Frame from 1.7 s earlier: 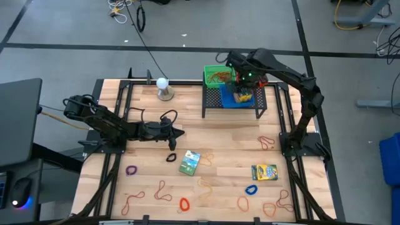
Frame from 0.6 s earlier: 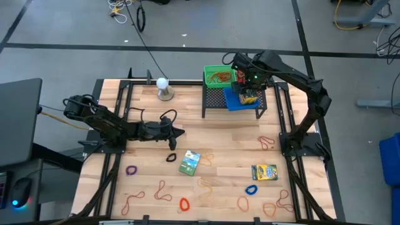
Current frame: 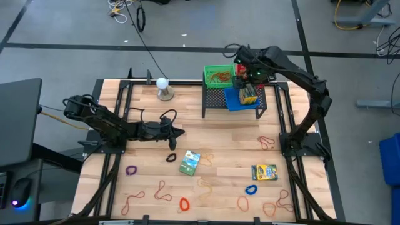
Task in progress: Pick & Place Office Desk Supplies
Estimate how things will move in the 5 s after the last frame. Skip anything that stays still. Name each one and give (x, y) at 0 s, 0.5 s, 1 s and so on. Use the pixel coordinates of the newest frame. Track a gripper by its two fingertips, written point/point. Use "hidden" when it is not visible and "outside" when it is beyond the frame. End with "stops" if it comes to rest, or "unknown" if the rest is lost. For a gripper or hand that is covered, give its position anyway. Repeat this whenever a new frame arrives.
robot's left gripper: (185, 131)/(185, 132) (185, 131)/(185, 132) (185, 131)/(185, 132) (184, 131)/(185, 132) (184, 132)/(184, 132) (184, 132)/(185, 133) (185, 142)/(185, 143) (181, 149)/(181, 149) stops
robot's right gripper: (242, 87)/(255, 85) (235, 94)/(239, 89) (237, 120)/(237, 119) (230, 111)/(230, 111) (226, 105)/(226, 105) (216, 129)/(216, 129) (226, 150)/(226, 150) (240, 153)/(240, 153) (246, 158)/(247, 154) (258, 142)/(264, 138) (260, 143)/(262, 142)

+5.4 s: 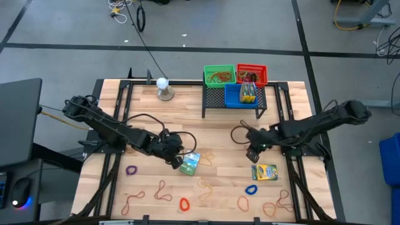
red rubber band: hidden (233, 150) (228, 124) (224, 97) (221, 76) stops
robot's left gripper: (183, 148)/(184, 148) (186, 142)/(187, 142) (186, 140)/(186, 140) (186, 140)/(187, 140) (186, 140)/(187, 140) (186, 140)/(187, 140) (186, 140)/(187, 140) (187, 139)/(188, 140) (187, 152)/(187, 152) (175, 164)/(175, 165) (159, 182)/(161, 184)
robot's right gripper: (248, 149)/(248, 149) (236, 140)/(236, 140) (221, 85)/(221, 85) (220, 67)/(220, 67) (222, 73)/(224, 72) (229, 71)/(229, 70) (224, 72)/(227, 70) (214, 93)/(214, 92) (228, 118)/(228, 118) (235, 128)/(235, 127) (235, 130)/(235, 130)

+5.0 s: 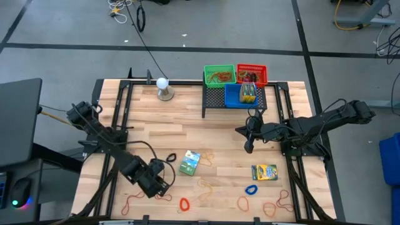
red rubber band: (162, 192) (162, 192) (162, 192) (162, 192) hidden (199, 148) (202, 134) (204, 135) (203, 136) (203, 137) (211, 125)
robot's left gripper: (159, 182)/(162, 184) (159, 183)/(165, 187) (157, 190)/(163, 193) (157, 190)/(157, 191) (169, 169)/(170, 169) (197, 150)/(197, 150) (202, 135)/(202, 135) (203, 136)/(203, 136) (203, 137)/(203, 137) (203, 135)/(203, 135) (202, 121)/(202, 124)
robot's right gripper: (235, 130)/(235, 129) (235, 130)/(235, 130) (235, 131)/(235, 131) (235, 131)/(235, 131) (235, 131)/(235, 131) (235, 131)/(235, 131) (233, 134)/(233, 134) (219, 142)/(220, 139) (202, 144)/(205, 139) (200, 138)/(201, 138) (209, 128)/(209, 128)

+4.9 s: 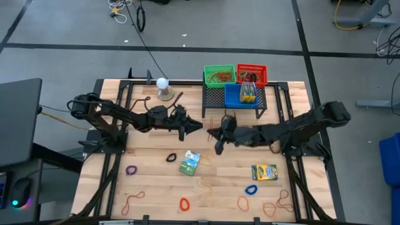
red rubber band: (210, 131) (220, 88) (220, 74) (218, 77) stops
robot's left gripper: (203, 124)/(203, 127) (201, 115)/(201, 116) (200, 116)/(200, 116) (200, 117)/(200, 118) (200, 117)/(200, 118) (200, 117)/(200, 118) (200, 117)/(200, 118) (200, 125)/(200, 125) stops
robot's right gripper: (207, 131)/(207, 131) (218, 94)/(218, 94) (219, 69)/(219, 69) (217, 74)/(220, 71) (217, 74)/(224, 68) (223, 65)/(234, 61) (231, 81)/(232, 80) (235, 117)/(235, 117) (232, 146)/(232, 146) (243, 176)/(243, 175) (251, 189)/(250, 183)

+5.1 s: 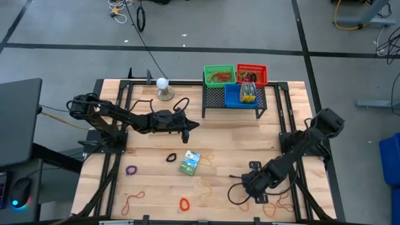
blue hair tie: hidden hidden hidden (237, 173) (237, 158) hidden hidden hidden hidden hidden (239, 112)
robot's right gripper: (252, 190)/(251, 184) (251, 190)/(250, 184) (251, 187)/(251, 185) (240, 168)/(241, 167) (243, 158)/(247, 158) (240, 166)/(242, 158) (237, 165)/(239, 160) (235, 165)/(237, 162) (243, 170)/(244, 166) (242, 169)/(242, 169) (237, 120)/(238, 120)

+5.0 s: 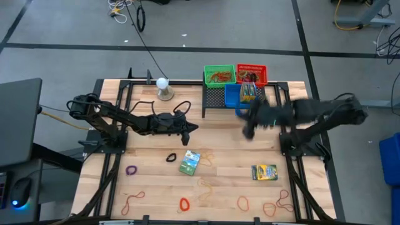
blue hair tie: (239, 112) (258, 64) hidden hidden hidden (258, 77) stops
robot's left gripper: (198, 127)/(198, 127) (197, 124)/(198, 124) (198, 125)/(198, 125) (199, 120)/(199, 120) (200, 128)/(201, 128) (199, 137)/(199, 138) (200, 147)/(200, 148) (209, 155)/(210, 160) (206, 153)/(208, 160) stops
robot's right gripper: (237, 120)/(238, 120) (254, 67)/(255, 67) (252, 74)/(254, 73) (255, 70)/(259, 68) (257, 80)/(258, 80) (251, 119)/(251, 119) (253, 130)/(253, 129) stops

